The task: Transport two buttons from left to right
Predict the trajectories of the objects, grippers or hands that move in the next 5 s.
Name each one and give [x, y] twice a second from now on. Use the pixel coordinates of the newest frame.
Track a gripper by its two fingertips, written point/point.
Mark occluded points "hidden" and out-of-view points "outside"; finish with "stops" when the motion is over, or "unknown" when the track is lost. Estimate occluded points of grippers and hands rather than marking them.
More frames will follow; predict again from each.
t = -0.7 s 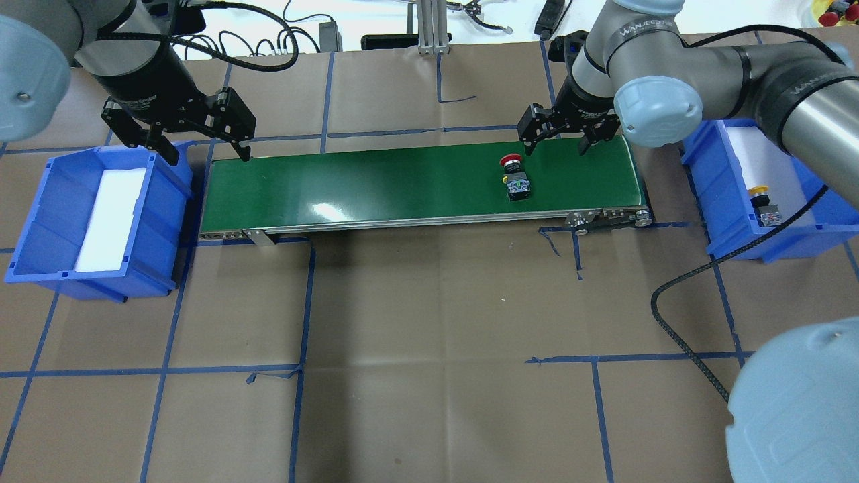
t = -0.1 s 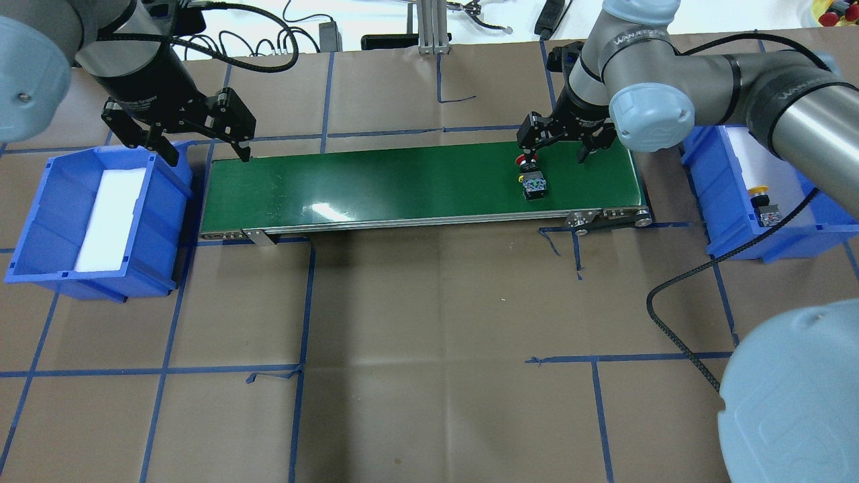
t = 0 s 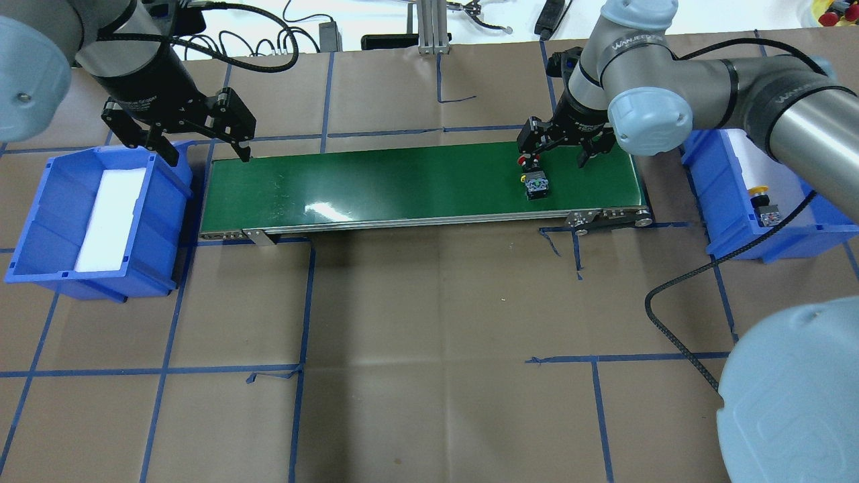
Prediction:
red-capped push button: [533, 176] [544, 176] [556, 176] [587, 167] [671, 126] [773, 97] [780, 107] [769, 123] [758, 138] [749, 150] [749, 150]
robot's right gripper: [531, 161]/[579, 161] [531, 176]/[578, 177] [552, 181]/[583, 179] [592, 164]/[614, 161] [686, 116]/[712, 114] [766, 102]/[789, 99] [760, 128]/[782, 125] [747, 151]/[767, 149] [740, 157]/[763, 154] [737, 147]/[785, 142] [774, 99]/[831, 93]

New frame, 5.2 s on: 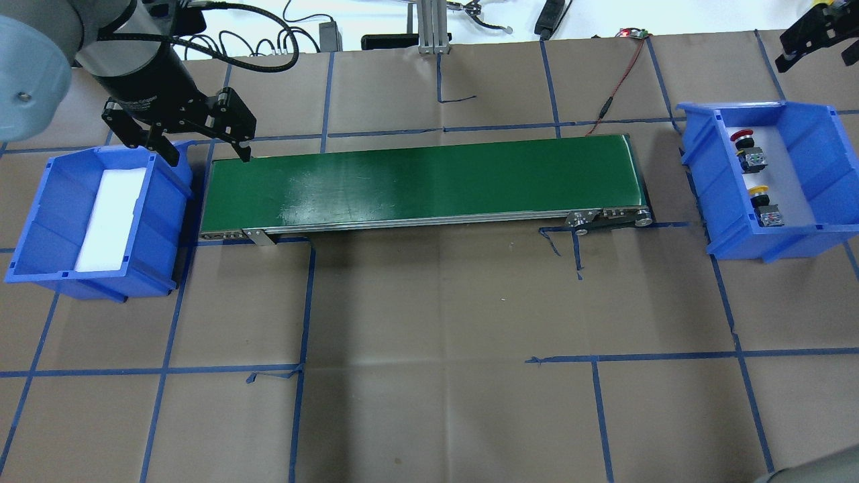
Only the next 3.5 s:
robot's right gripper: [782, 66]/[843, 60] [712, 53]/[779, 55] [600, 91]/[668, 96] [590, 128]/[660, 132] [593, 131]/[664, 133] stops

